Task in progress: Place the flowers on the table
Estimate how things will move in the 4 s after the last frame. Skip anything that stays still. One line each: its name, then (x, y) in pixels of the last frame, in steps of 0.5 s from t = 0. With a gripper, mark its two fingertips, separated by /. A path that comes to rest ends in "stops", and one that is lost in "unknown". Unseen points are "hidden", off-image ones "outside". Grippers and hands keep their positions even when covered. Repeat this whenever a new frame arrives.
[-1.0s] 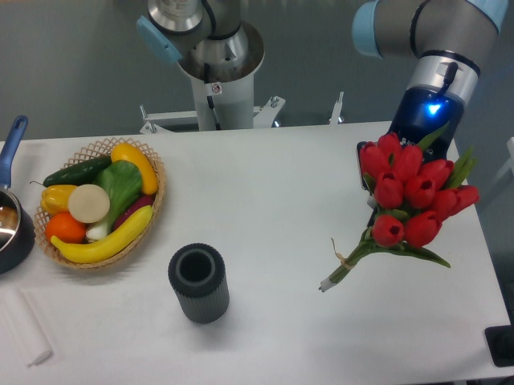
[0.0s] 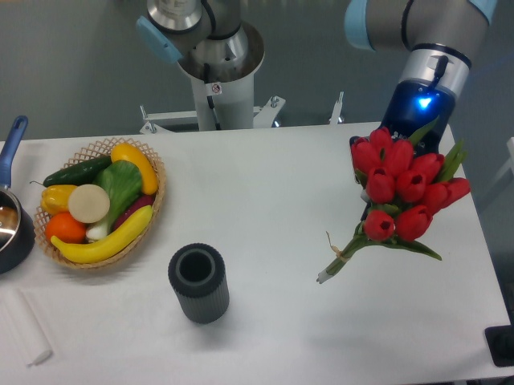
red tulip bouquet: (399, 198) (388, 198) (364, 204) (336, 211) (325, 212) (313, 225) (306, 233) (301, 237) (301, 237)
gripper: (380, 226)/(361, 218) (382, 220)/(363, 215) (360, 225)/(345, 221) (354, 213)/(342, 207) (345, 206)/(337, 198) (331, 223)/(323, 214) (326, 234)/(316, 221) (335, 242)/(309, 212) (358, 242)/(316, 219)

